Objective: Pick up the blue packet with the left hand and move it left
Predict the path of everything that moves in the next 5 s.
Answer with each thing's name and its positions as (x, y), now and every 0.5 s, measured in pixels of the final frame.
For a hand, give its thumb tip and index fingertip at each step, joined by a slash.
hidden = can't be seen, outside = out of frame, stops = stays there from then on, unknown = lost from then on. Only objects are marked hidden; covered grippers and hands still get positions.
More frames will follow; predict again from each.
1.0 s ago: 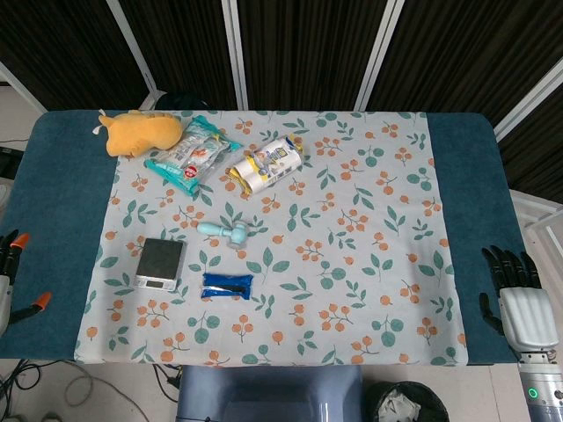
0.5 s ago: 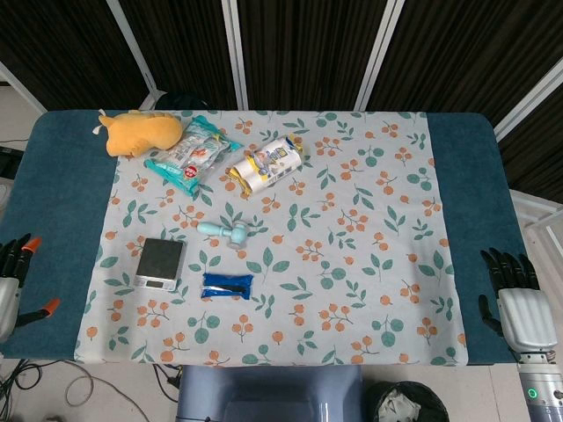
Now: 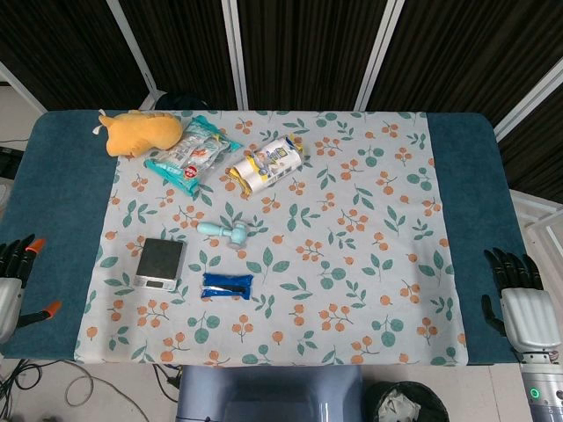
blue packet: (227, 286) (227, 286) (227, 286) (227, 286) (227, 286) (227, 286) (218, 279) (184, 263) (159, 252) stops
left robot hand: (60, 302)/(44, 239) (92, 302)/(90, 239) (158, 298)/(171, 244) (207, 301)/(224, 255) (218, 304)/(236, 263) (221, 299)/(235, 270) (213, 291)/(226, 263) (180, 275)/(191, 248) (152, 265)/(163, 237) (151, 264)/(162, 235) (155, 265)/(170, 224)

